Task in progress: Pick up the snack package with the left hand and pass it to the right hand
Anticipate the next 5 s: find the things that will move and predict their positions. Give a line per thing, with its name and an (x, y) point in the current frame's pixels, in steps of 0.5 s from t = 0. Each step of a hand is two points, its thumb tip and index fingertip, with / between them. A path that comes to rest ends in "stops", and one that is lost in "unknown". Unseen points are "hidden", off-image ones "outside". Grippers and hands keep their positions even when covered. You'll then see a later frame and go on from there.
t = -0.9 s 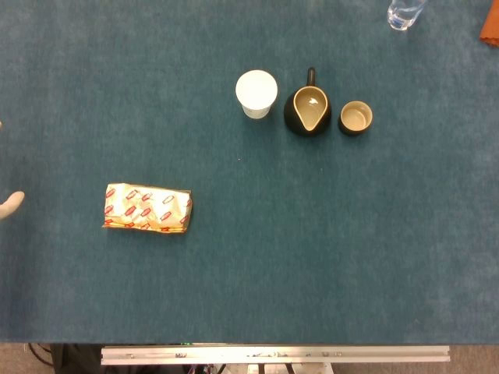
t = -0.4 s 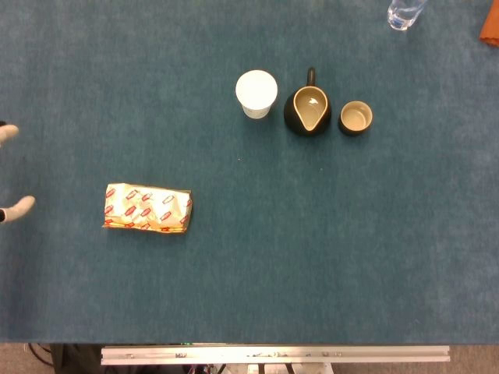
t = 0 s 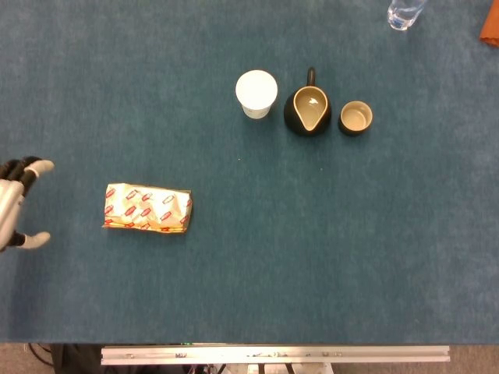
gold snack package with red logos: (147, 208) (147, 208) (147, 208) (152, 211) (157, 209) (162, 197) (180, 179) (211, 173) (240, 181) (254, 189) (262, 192)
left robot hand: (47, 235)/(51, 165) (80, 244)/(91, 168) (101, 238)/(115, 178) (114, 233)/(127, 182) (125, 226)/(134, 185) (136, 215)/(139, 177) (157, 203)/(155, 163) (189, 200)/(183, 158) (219, 209)/(212, 165) (233, 216)/(227, 171) (236, 218)/(233, 170)
right robot hand: outside outside outside outside outside outside outside (414, 190)/(387, 144) (344, 202)/(304, 159) (308, 205)/(265, 168) (306, 203)/(268, 175)

